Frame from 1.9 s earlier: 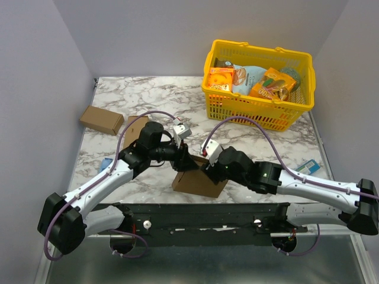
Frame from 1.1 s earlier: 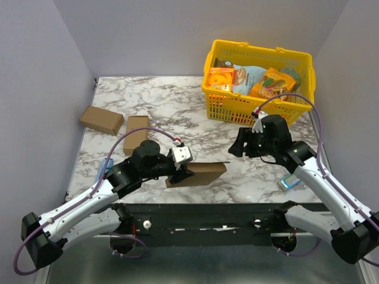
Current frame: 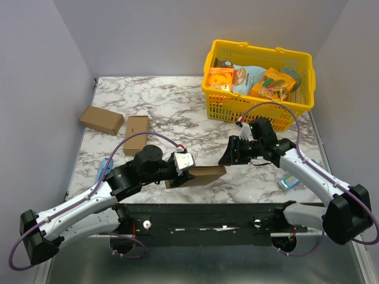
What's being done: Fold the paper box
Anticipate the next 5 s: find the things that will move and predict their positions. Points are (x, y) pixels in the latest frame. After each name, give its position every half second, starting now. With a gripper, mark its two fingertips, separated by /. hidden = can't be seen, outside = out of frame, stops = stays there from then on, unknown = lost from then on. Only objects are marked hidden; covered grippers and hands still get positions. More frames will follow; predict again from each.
brown cardboard box: (197, 176) (197, 177) (198, 179) (199, 180) (203, 183) (198, 178) (200, 183) (203, 186) stops
robot's left gripper: (193, 168)/(195, 176) (194, 170)/(196, 177) (195, 171)/(197, 179) (196, 174)/(198, 182) (199, 180)/(200, 188) (196, 173)/(198, 181) (194, 174)/(195, 182) stops
robot's right gripper: (219, 163)/(225, 164) (220, 166)/(227, 166) (220, 168)/(228, 169) (221, 171)/(228, 173) (225, 179)/(232, 181) (235, 168)/(245, 167) (237, 170)/(244, 167) (233, 175)/(239, 172) (237, 177)/(243, 173) (240, 180)/(245, 175) (239, 182)/(242, 179)

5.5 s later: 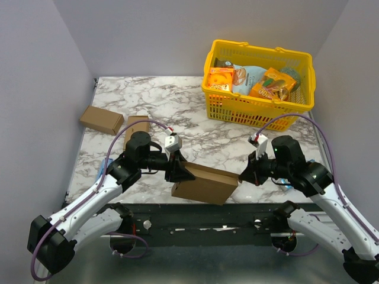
brown cardboard box: (205, 183) (207, 175) (208, 174) (208, 173) (208, 172) (208, 171) (207, 170) (206, 173) (205, 176) (207, 180) (209, 185)
robot's left gripper: (195, 170)/(196, 176) (199, 163)/(201, 170) (200, 166)/(202, 174) (200, 167)/(202, 174) (201, 165)/(203, 172) (202, 162)/(204, 169) (200, 160)/(202, 167) (197, 164)/(199, 170) (195, 164)/(197, 171) (195, 164)/(197, 170) (198, 173)/(198, 180)
robot's right gripper: (239, 177)/(239, 177) (238, 165)/(238, 165) (237, 165)/(237, 165) (236, 164)/(236, 164) (238, 164)/(238, 164) (238, 164)/(238, 164) (238, 164)/(238, 164) (237, 171)/(237, 171) (238, 176)/(240, 176) (245, 169)/(258, 169) (244, 163)/(252, 162)

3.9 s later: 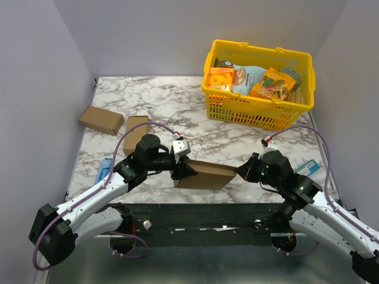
brown cardboard box: (205, 175) (207, 179) (209, 184) (211, 188) (210, 189) (210, 189) (209, 189) (209, 186) (209, 182) stops
robot's left gripper: (195, 164)/(197, 171) (195, 163)/(197, 169) (197, 170)/(198, 177) (199, 174)/(198, 180) (198, 175)/(197, 181) (198, 175)/(197, 181) (198, 175)/(198, 180) (198, 173)/(198, 179) stops
robot's right gripper: (236, 171)/(236, 171) (241, 174)/(255, 175) (243, 169)/(253, 168) (247, 171)/(253, 170) (250, 182)/(253, 180) (245, 184)/(248, 182) (243, 183)/(245, 182) (243, 183)/(243, 183) (241, 177)/(241, 177) stops

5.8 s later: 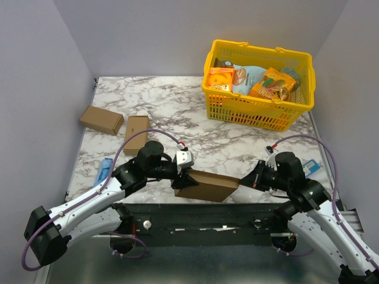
brown cardboard box: (207, 186) (207, 185) (207, 185) (207, 185) (207, 184) (207, 180) (208, 181) (209, 187) (210, 186) (215, 177) (216, 171)
robot's left gripper: (198, 175)/(199, 182) (198, 174)/(199, 181) (198, 173)/(199, 180) (198, 173)/(199, 180) (198, 171)/(200, 178) (197, 169)/(199, 176) (201, 171)/(202, 178) (201, 177)/(202, 184) (200, 177)/(200, 184) (185, 152)/(193, 168) (187, 137)/(195, 150)
robot's right gripper: (239, 182)/(239, 182) (240, 182)/(240, 182) (240, 182)/(240, 182) (239, 181)/(239, 181) (239, 180)/(239, 180) (242, 184)/(250, 186) (235, 170)/(247, 166) (215, 186)/(221, 170) (211, 189)/(212, 181) (216, 174)/(219, 168) (217, 170)/(220, 164)

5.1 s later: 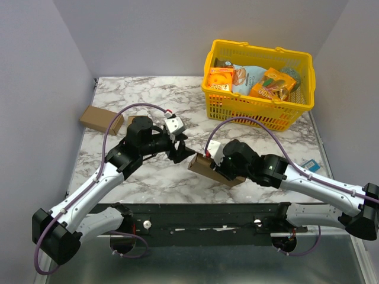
robot's left gripper: (188, 138)/(195, 151) (198, 150)/(200, 158) (199, 153)/(200, 155) (199, 153)/(200, 157) (197, 156)/(198, 157) (199, 157)/(199, 157) (199, 154)/(199, 154) (199, 155)/(199, 155) (198, 157)/(198, 157) stops

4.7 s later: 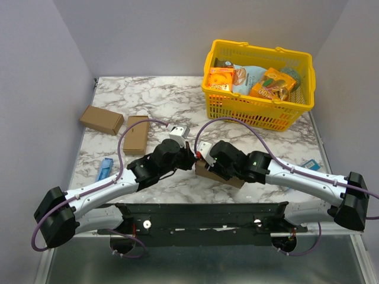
robot's right gripper: (218, 170)/(221, 164) (219, 169)/(222, 164) (220, 169)/(223, 163) (224, 163)/(237, 152) (250, 173)/(258, 171) (253, 181)/(257, 180) (253, 177)/(257, 176) (253, 175)/(258, 174) (254, 173)/(254, 173) (253, 167)/(253, 167) (250, 166)/(250, 166)

